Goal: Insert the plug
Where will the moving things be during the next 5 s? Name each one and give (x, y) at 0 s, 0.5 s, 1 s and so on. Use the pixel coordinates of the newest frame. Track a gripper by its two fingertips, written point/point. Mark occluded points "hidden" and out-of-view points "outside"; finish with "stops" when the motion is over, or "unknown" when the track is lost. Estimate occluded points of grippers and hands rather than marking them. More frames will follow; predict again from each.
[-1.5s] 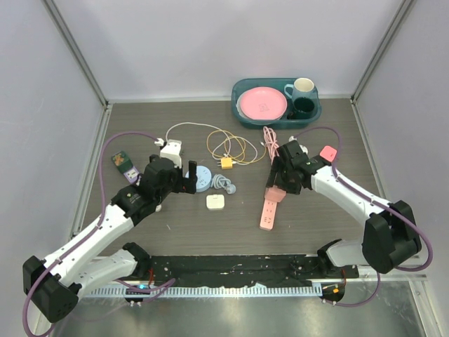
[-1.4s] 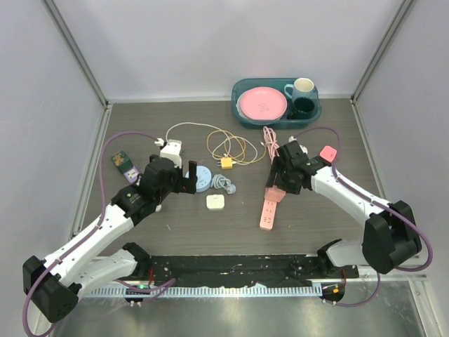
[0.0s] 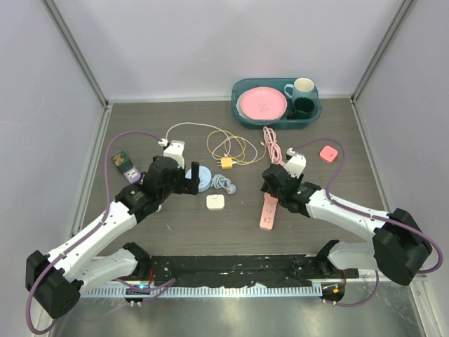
pink power strip: (271, 205) (270, 205) (270, 206) (270, 203) (271, 201) (272, 200) (273, 200) (274, 198) (274, 196) stops
pink cube adapter: (273, 191) hidden hidden hidden hidden hidden hidden hidden (275, 183) (276, 182) (279, 181)
robot's left gripper: (174, 175)/(199, 179) (196, 188)/(218, 188) (200, 198)/(222, 195) (188, 196)/(211, 192) (186, 187)/(210, 182) (183, 175)/(208, 173) (179, 170)/(204, 170) (179, 172)/(204, 172) (180, 169)/(206, 170) (180, 167)/(205, 167) (178, 166)/(204, 167)
robot's right gripper: (267, 187)/(283, 192) (267, 190)/(282, 195) (266, 192)/(282, 196) (265, 196)/(281, 199) (266, 190)/(281, 193) (266, 192)/(282, 194) (267, 191)/(283, 193) (268, 187)/(284, 189) (262, 182)/(284, 183) (266, 177)/(287, 179) (271, 179)/(287, 180)

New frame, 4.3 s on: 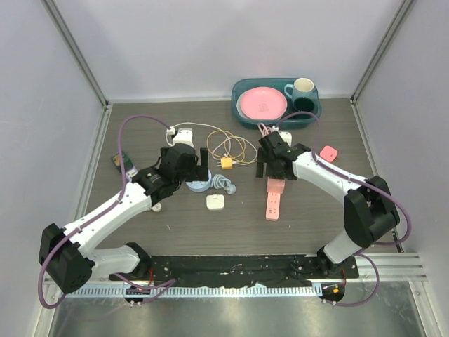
robot's left gripper: (180, 167)/(206, 168) (179, 166)/(205, 167) (174, 164)/(200, 165) (171, 165)/(197, 164) (174, 168)/(199, 168) (180, 176)/(205, 176) (199, 192)/(222, 194) (204, 197)/(227, 200) (195, 179)/(220, 183) (178, 172)/(203, 181) (176, 171)/(201, 181)
robot's right gripper: (263, 175)/(286, 177) (270, 179)/(286, 180) (275, 176)/(291, 177) (274, 173)/(295, 172) (267, 155)/(290, 154) (243, 173)/(264, 169) (245, 178)/(266, 174) (266, 167)/(289, 166) (311, 150)/(334, 158) (318, 144)/(340, 147) (314, 147)/(333, 150)

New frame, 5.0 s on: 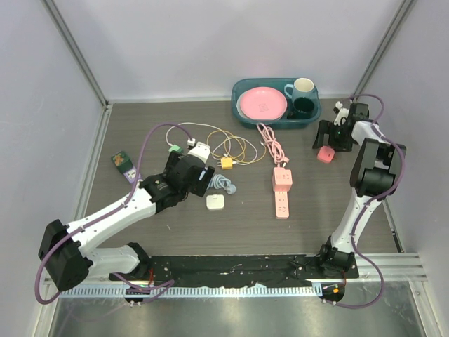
coral square plug: (326, 154) (321, 157) (317, 159) (315, 157) (312, 155) (287, 146) (279, 152) (273, 159) (270, 163) (267, 166) (265, 169)
robot's left gripper: (176, 171)/(201, 181) (176, 170)/(200, 180) (176, 170)/(200, 180) (176, 170)/(200, 180) (176, 171)/(201, 181) (189, 170)/(214, 176) (221, 158)/(243, 160) (250, 156)/(269, 161) (260, 161)/(273, 164) (270, 161)/(273, 162) (262, 171)/(265, 174)
robot's right gripper: (314, 147)/(333, 150) (306, 161)/(325, 165) (311, 159)/(332, 164) (307, 156)/(328, 161) (309, 158)/(325, 162) (281, 138)/(297, 141) (264, 150)/(279, 155) (266, 153)/(279, 160) (265, 152)/(277, 160) (265, 152)/(278, 161) (266, 149)/(283, 159)

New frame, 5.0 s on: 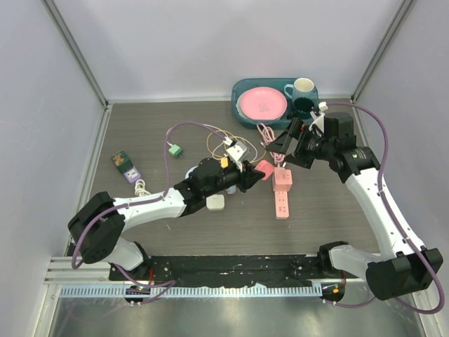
coral square plug: (265, 169) (268, 170) (270, 172) (272, 174) (277, 181) (283, 188) (283, 190) (283, 191) stops
robot's left gripper: (262, 170)/(265, 173) (267, 169)/(269, 173) (269, 171)/(271, 175) (260, 162)/(273, 182) (204, 142)/(227, 149) (171, 143)/(197, 146) stops
robot's right gripper: (267, 148)/(283, 158) (262, 162)/(278, 170) (262, 165)/(274, 171) (265, 168)/(277, 173) (278, 179)/(295, 180) (277, 187)/(294, 187) (276, 190)/(293, 190) (276, 191)/(293, 190) stops

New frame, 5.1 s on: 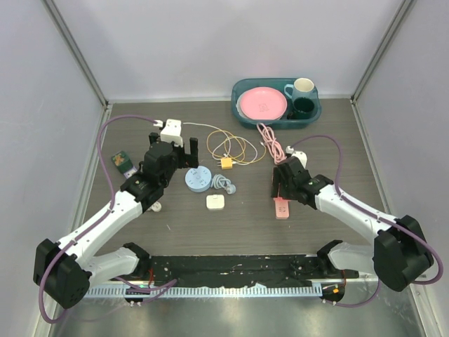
pink power strip: (281, 194) (281, 194) (283, 197) (283, 197) (289, 196) (296, 194) (304, 193) stops
coral square plug: (283, 194) (283, 194) (284, 199) (284, 199) (294, 199) (306, 199) (317, 199) stops
round blue socket: (199, 179) (199, 179) (199, 179) (199, 179) (199, 179) (199, 179) (199, 180) (205, 196) (208, 205) stops
bundled blue cord: (223, 184) (223, 184) (223, 184) (223, 184) (223, 184) (223, 184) (224, 184) (231, 193) (235, 198) stops
white square plug: (215, 202) (215, 202) (215, 202) (215, 202) (215, 202) (215, 202) (215, 202) (225, 211) (231, 216) stops
robot's left gripper: (171, 144)/(197, 148) (171, 144)/(197, 148) (171, 144)/(197, 148) (172, 151)/(198, 153) (174, 160)/(199, 161) (182, 157)/(206, 158) (190, 169)/(212, 170) (198, 193)/(220, 190) (174, 172)/(198, 167) (164, 152)/(185, 143) (169, 154)/(188, 147)
robot's right gripper: (275, 193)/(292, 194) (274, 192)/(292, 194) (274, 191)/(296, 192) (261, 176)/(284, 176) (245, 194)/(265, 193) (266, 185)/(287, 188) (262, 183)/(283, 182) (258, 181)/(279, 180) (257, 179)/(278, 177) (253, 180)/(273, 178) (252, 181)/(271, 178)

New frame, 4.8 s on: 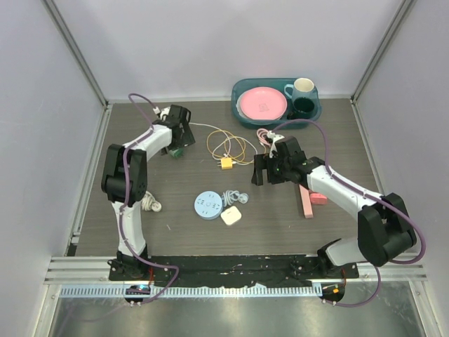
green charger plug: (175, 150) hidden hidden (180, 161) (180, 161) (180, 161) (181, 163) hidden (217, 155) (226, 158) (236, 158)
thin white cable: (216, 141) (216, 141) (218, 142) (220, 143) (220, 143) (220, 143) (223, 141) (230, 142) (236, 147) stops
robot's left gripper: (168, 152)/(188, 144) (172, 158)/(185, 153) (173, 160)/(180, 159) (172, 156)/(188, 154) (169, 155)/(189, 151) (173, 160)/(187, 156) (179, 160)/(189, 158) (202, 152)/(210, 157) (218, 153)/(224, 162) (220, 154)/(226, 163) (219, 154)/(226, 165)
robot's right gripper: (253, 181)/(272, 178) (251, 183)/(270, 179) (245, 188)/(264, 183) (237, 178)/(254, 177) (241, 183)/(259, 182) (245, 185)/(264, 183) (241, 181)/(259, 180) (225, 162)/(241, 163) (219, 154)/(230, 159) (219, 152)/(225, 156) (221, 157)/(225, 159)

